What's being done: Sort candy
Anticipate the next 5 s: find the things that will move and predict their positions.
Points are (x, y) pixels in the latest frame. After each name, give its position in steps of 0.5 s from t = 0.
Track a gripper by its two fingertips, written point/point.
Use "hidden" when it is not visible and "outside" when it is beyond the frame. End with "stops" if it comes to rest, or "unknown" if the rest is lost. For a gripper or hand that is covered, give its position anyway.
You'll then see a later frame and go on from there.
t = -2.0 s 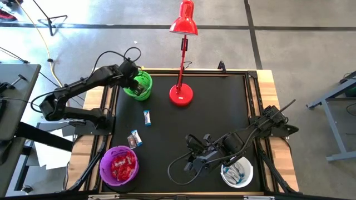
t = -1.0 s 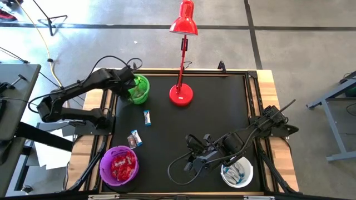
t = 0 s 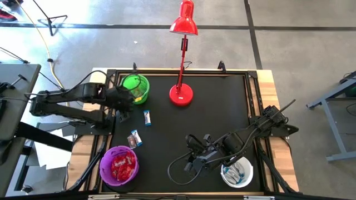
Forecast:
left gripper: (133, 102)/(129, 109) (129, 111)/(125, 118) (128, 114)/(124, 121) (129, 115)/(125, 122) (131, 114)/(127, 122) (134, 118)/(128, 125) (135, 114)/(130, 121) (131, 106)/(128, 113) (132, 112)/(128, 119) (140, 115)/(136, 122) (145, 115)/(140, 122)
right gripper: (192, 155)/(195, 162) (192, 156)/(196, 163) (192, 156)/(196, 163) (197, 155)/(201, 162) (198, 148)/(202, 155) (182, 136)/(185, 144) (162, 116)/(163, 123) (151, 109)/(152, 116) (153, 115)/(155, 123) (175, 119)/(177, 127) (189, 119)/(192, 127)

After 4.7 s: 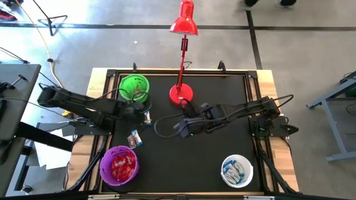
blue and white candy bar: (147, 118) hidden hidden hidden hidden hidden hidden (167, 103) (160, 99) (158, 101) (144, 95)
left gripper: (144, 115)/(139, 122) (146, 115)/(141, 122) (149, 115)/(143, 121) (150, 116)/(145, 120) (149, 117)/(145, 119) (152, 117)/(150, 119) (163, 113)/(161, 116) (165, 105)/(165, 108) (157, 104)/(158, 106) (154, 107)/(156, 109) (141, 102)/(143, 104)
right gripper: (182, 121)/(185, 129) (193, 119)/(195, 126) (203, 116)/(206, 124) (207, 114)/(210, 122) (206, 111)/(209, 119) (205, 109)/(208, 117) (202, 108)/(205, 116) (192, 106)/(193, 114) (176, 104)/(176, 112) (163, 100)/(161, 108) (152, 97)/(150, 105)

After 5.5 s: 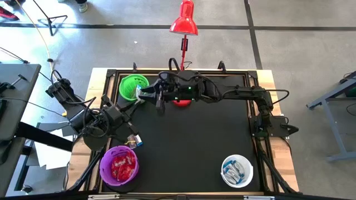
blue and white candy bar: (139, 93) (140, 94) (142, 94) (144, 94) (147, 94) (150, 93) (169, 91) hidden hidden hidden hidden
left gripper: (138, 100)/(140, 102) (140, 100)/(141, 102) (141, 101)/(143, 103) (140, 102)/(144, 105) (138, 102)/(144, 108) (135, 103)/(144, 112) (132, 100)/(140, 108) (135, 96)/(142, 104) (138, 91)/(144, 100) (139, 86)/(145, 94) (144, 77)/(150, 86)
right gripper: (141, 89)/(139, 97) (141, 90)/(139, 96) (141, 91)/(139, 95) (142, 91)/(141, 93) (145, 89)/(144, 91) (147, 87)/(147, 89) (176, 94)/(176, 96) (200, 122)/(201, 124) (216, 148)/(217, 150) (224, 163)/(225, 165) (231, 167)/(232, 170)

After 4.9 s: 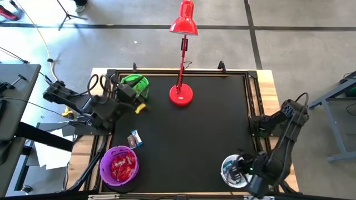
left gripper: (144, 77)/(150, 86) (145, 76)/(152, 84) (147, 81)/(153, 88) (152, 101)/(154, 108) (141, 112)/(140, 119) (133, 122)/(128, 128) (135, 125)/(130, 131) (137, 128)/(131, 133) (139, 133)/(132, 137) (140, 136)/(133, 140) (139, 137)/(133, 140)
right gripper: (231, 167)/(232, 169) (232, 166)/(233, 170) (232, 164)/(234, 172) (231, 160)/(234, 167) (227, 142)/(230, 149) (224, 126)/(227, 132) (221, 118)/(224, 125) (219, 111)/(221, 118) (217, 107)/(219, 115) stops

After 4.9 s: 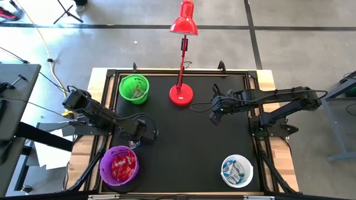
blue and white candy bar: (136, 138) (135, 139) (151, 134) (162, 121) (167, 112) (171, 105) (175, 98) stops
left gripper: (139, 137)/(133, 140) (137, 138)/(133, 140) (150, 133)/(148, 135) (161, 121)/(160, 123) (166, 113)/(166, 115) (171, 106)/(171, 108) (176, 99)/(176, 102) stops
right gripper: (216, 106)/(219, 113) (216, 106)/(218, 113) (212, 104)/(214, 112) (203, 99)/(204, 108) (195, 96)/(195, 104) (187, 94)/(186, 101) (179, 92)/(177, 98) (177, 91)/(175, 97) (175, 92)/(174, 96) stops

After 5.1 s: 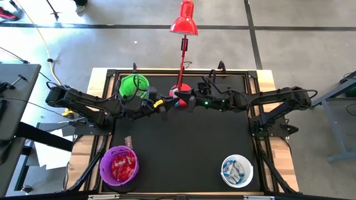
blue and white candy bar: (175, 98) (176, 100) (186, 101) (217, 134) (233, 162) (234, 172) stops
left gripper: (177, 99)/(177, 101) (175, 97)/(177, 106) (172, 99)/(173, 106) (165, 99)/(167, 106) (162, 97)/(165, 103) (162, 102)/(165, 108) (152, 109)/(151, 116) (139, 118)/(133, 124) (136, 127)/(129, 132) (135, 135)/(127, 138) (134, 139)/(126, 141)
right gripper: (174, 93)/(174, 95) (174, 94)/(174, 96) (183, 95)/(183, 97) (213, 128)/(214, 131) (229, 158)/(231, 160) (230, 167)/(233, 170) (230, 163)/(236, 167) (232, 157)/(239, 161) (243, 135)/(248, 140) (248, 122)/(251, 129) (249, 119)/(253, 126)

